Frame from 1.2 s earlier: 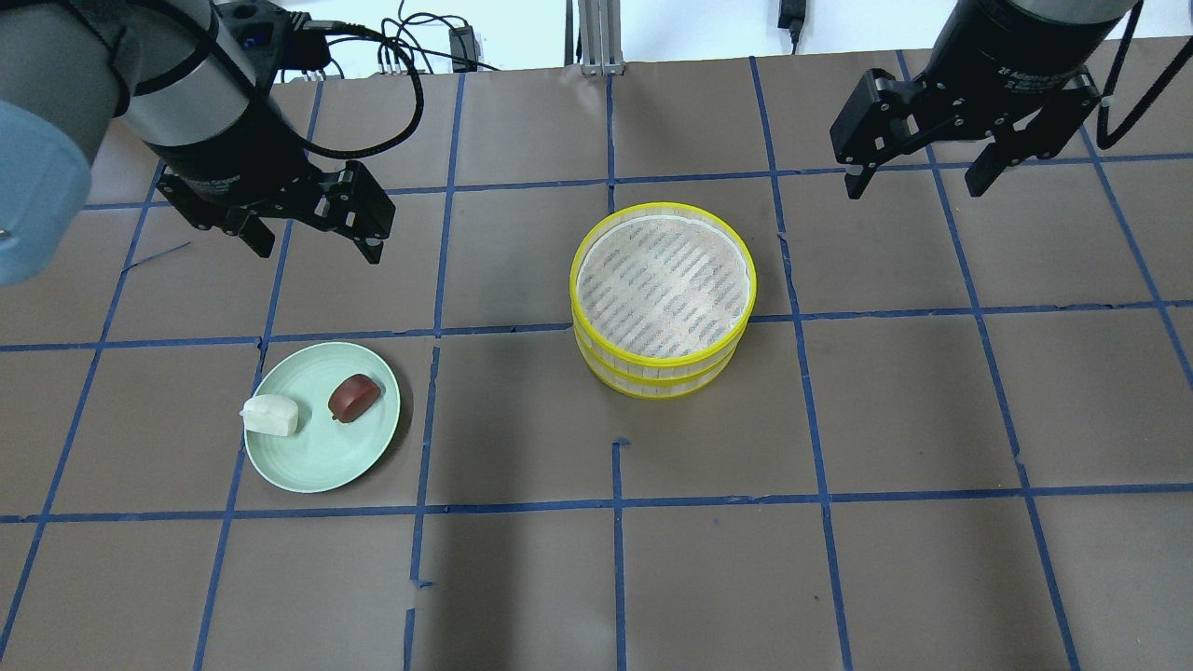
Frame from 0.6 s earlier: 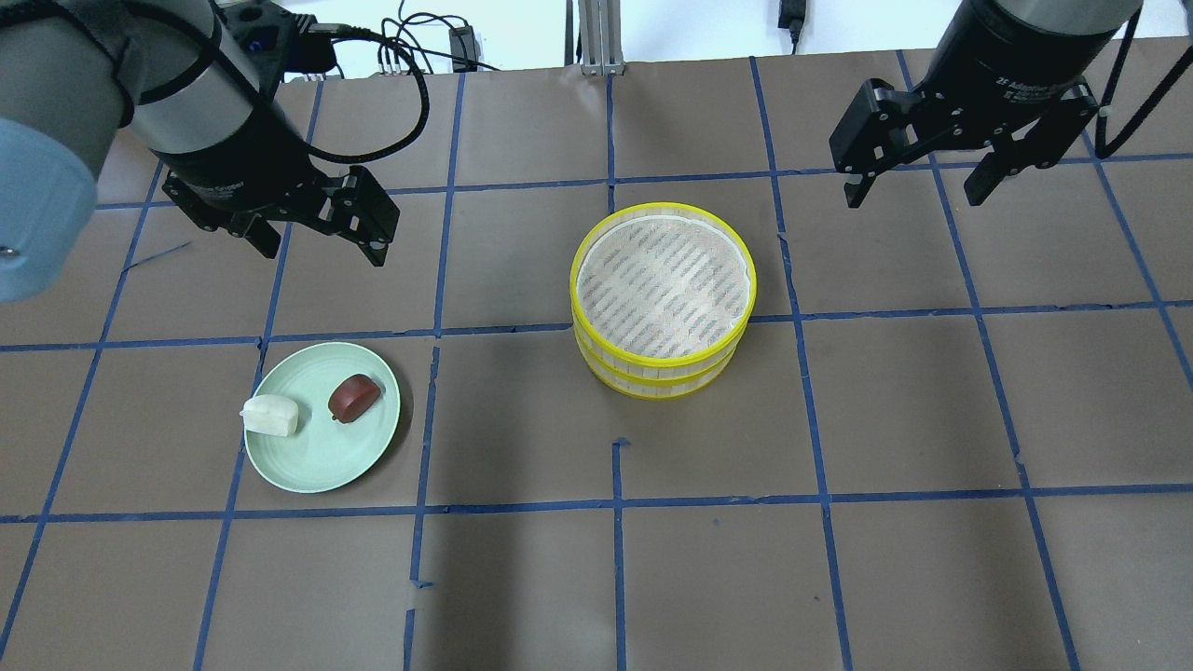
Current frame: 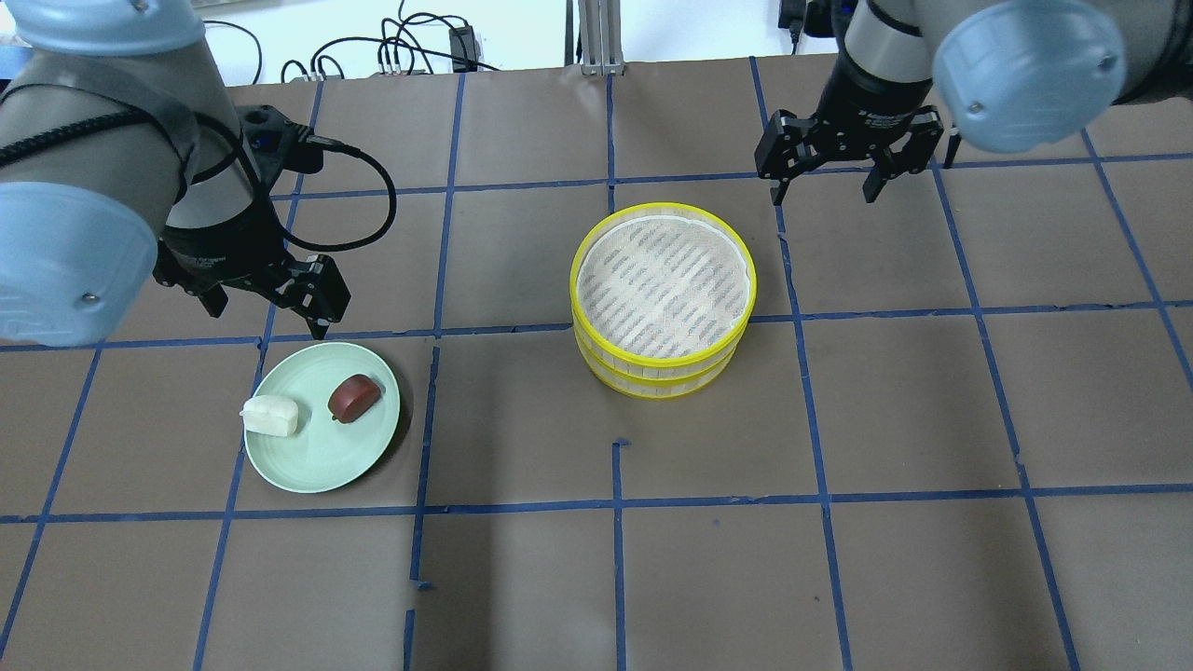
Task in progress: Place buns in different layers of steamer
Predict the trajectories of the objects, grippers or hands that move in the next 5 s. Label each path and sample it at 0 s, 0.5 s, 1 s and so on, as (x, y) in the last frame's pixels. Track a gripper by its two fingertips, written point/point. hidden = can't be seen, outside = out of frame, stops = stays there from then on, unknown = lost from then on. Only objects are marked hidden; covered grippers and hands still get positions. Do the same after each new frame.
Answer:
yellow-rimmed steamer layer: (664, 291) (664, 291) (664, 291) (674, 285) (695, 272) (788, 268) (881, 265) (889, 267) (886, 267) (845, 259) (755, 253)
white bun: (270, 416) (270, 416) (270, 416) (270, 416) (273, 408) (292, 349) (312, 291) (505, 269) (627, 288) (604, 294) (606, 285)
robot's left gripper: (225, 309)/(319, 329) (217, 363)/(301, 377) (203, 388)/(280, 397) (232, 390)/(302, 398) (243, 400)/(301, 407) (264, 397)/(274, 398) (292, 283)/(295, 283) (517, 250)/(520, 250) (629, 283)/(641, 278) (538, 278)/(604, 266) (332, 353)/(406, 356)
robot's right gripper: (781, 199)/(866, 198) (728, 258)/(801, 257) (731, 279)/(784, 280) (752, 285)/(762, 285) (782, 261)/(789, 261) (907, 233)/(914, 232) (961, 244)/(967, 242) (964, 247)/(971, 245) (963, 248)/(969, 247) (945, 240)/(952, 240) (825, 247)/(833, 247)

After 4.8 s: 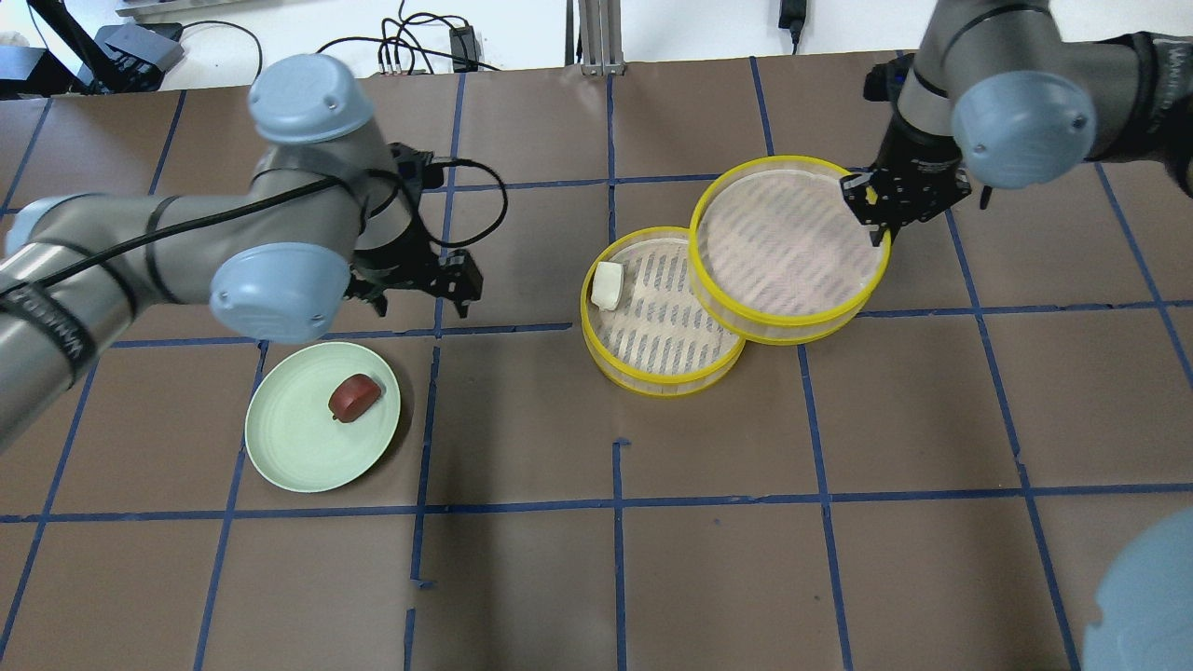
yellow-rimmed steamer layer: (788, 250) (693, 259) (656, 268) (657, 276) (662, 283) (666, 289) (670, 288) stops
reddish-brown bun: (354, 397) (354, 397) (354, 397) (354, 397) (351, 386) (350, 329) (395, 280) (482, 234) (514, 228) (586, 222) (637, 241)
robot's left gripper: (388, 310)/(462, 311) (290, 395)/(363, 398) (305, 397)/(373, 400) (319, 399)/(372, 401) (338, 391)/(353, 392) (342, 316)/(352, 317) (433, 247)/(439, 246) (487, 232)/(493, 230) (534, 228)/(539, 224) (575, 219)/(580, 216) (621, 237)/(636, 224)
robot's right gripper: (876, 241)/(884, 240) (761, 261)/(769, 262) (738, 272)/(745, 273) (743, 277)/(750, 278) (747, 285)/(754, 285) (751, 293)/(759, 293) (757, 287)/(765, 288) (762, 288)/(769, 288) (752, 287)/(784, 291) (792, 228)/(867, 233) (852, 201)/(952, 203)

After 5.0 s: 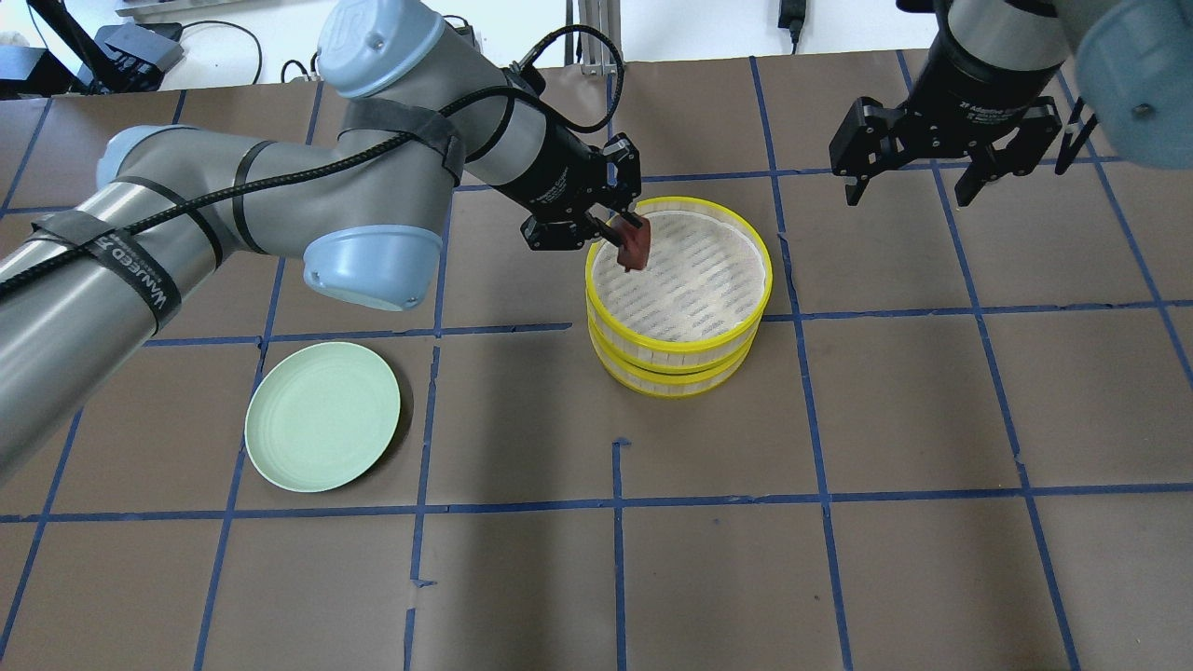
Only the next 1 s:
reddish-brown bun: (632, 242) (699, 221) (706, 218)
robot's left gripper: (620, 234)/(631, 224) (600, 253)/(662, 203) (471, 225)/(542, 200)
robot's right gripper: (850, 199)/(950, 201) (834, 222)/(939, 218) (823, 227)/(927, 222)

